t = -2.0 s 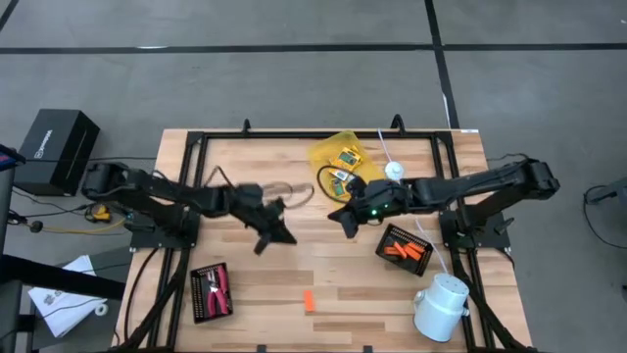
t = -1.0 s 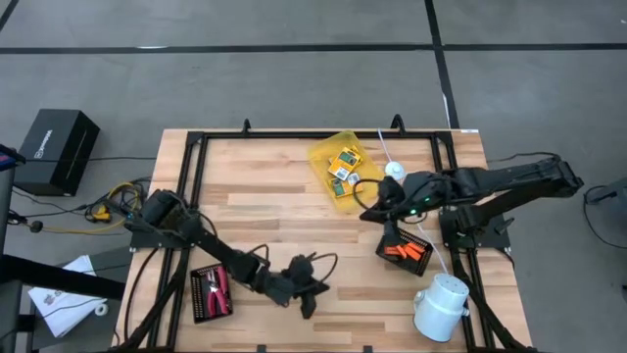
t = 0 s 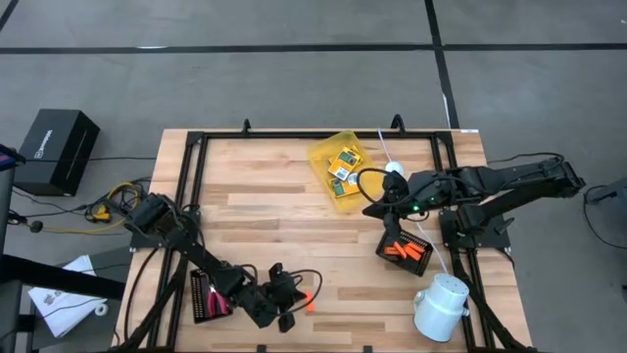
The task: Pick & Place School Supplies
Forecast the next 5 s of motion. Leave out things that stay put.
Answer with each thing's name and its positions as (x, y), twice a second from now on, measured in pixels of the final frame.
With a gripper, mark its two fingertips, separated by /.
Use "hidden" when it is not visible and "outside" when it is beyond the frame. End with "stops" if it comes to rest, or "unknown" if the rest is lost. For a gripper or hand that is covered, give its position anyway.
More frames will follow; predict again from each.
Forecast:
robot's left gripper: (307, 295)/(307, 295) (308, 303)/(308, 303) (304, 304)/(304, 304) (302, 304)/(302, 304) (305, 302)/(305, 302) (306, 302)/(306, 302) (306, 308)/(306, 308) (297, 301)/(297, 301) (299, 277)/(297, 287) (303, 276)/(297, 289) (304, 283)/(298, 296)

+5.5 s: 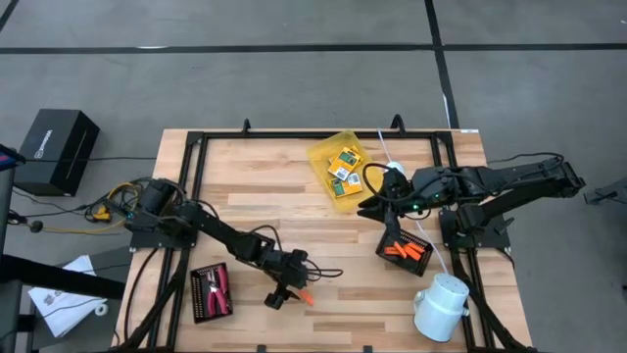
orange eraser: (306, 297) (309, 292) (312, 286) (351, 242) (387, 231) (395, 246) (392, 255) stops
robot's left gripper: (306, 287)/(300, 299) (306, 293)/(302, 302) (312, 287)/(312, 289) (351, 234)/(351, 236) (384, 229)/(384, 231) (404, 242)/(404, 244) (400, 246)/(400, 249) (402, 242)/(402, 251) (366, 175)/(365, 184) (239, 144)/(239, 153) (206, 152)/(205, 158)
robot's right gripper: (357, 212)/(358, 206) (358, 213)/(358, 206) (356, 209)/(357, 204) (397, 151)/(399, 147) (408, 145)/(411, 140) (408, 148)/(410, 143) (407, 150)/(409, 144) (407, 149)/(409, 144) (417, 139)/(417, 132) (402, 149)/(403, 142) (421, 167)/(421, 162)

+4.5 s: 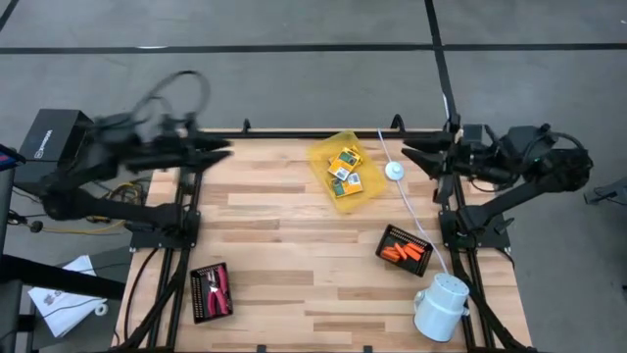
robot's left gripper: (239, 144)/(239, 153) (206, 152)/(205, 158) (178, 168)/(174, 177) (198, 172)/(197, 179) (238, 191)/(236, 197) (247, 202)/(245, 209) (248, 204)/(246, 211) (247, 208)/(245, 215) (246, 207)/(244, 214) (242, 205)/(240, 212) (242, 205)/(240, 211)
robot's right gripper: (402, 149)/(403, 142) (421, 167)/(421, 162) (448, 164)/(447, 157) (433, 190)/(432, 184) (412, 217)/(409, 212) (400, 245)/(398, 239) (398, 251)/(396, 245) (409, 267)/(405, 262) (409, 267)/(405, 262) (397, 218)/(396, 213) (395, 206)/(395, 201)

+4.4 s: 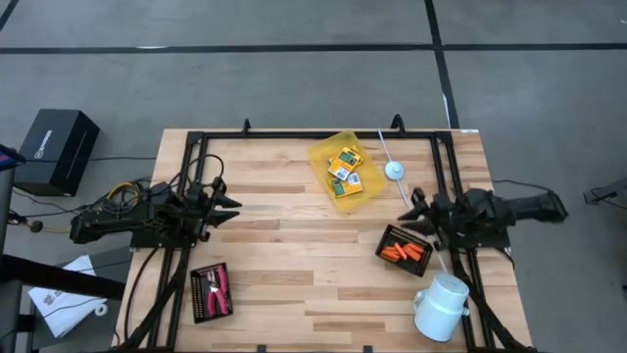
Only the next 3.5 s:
robot's right gripper: (400, 228)/(398, 222) (395, 206)/(395, 201) stops

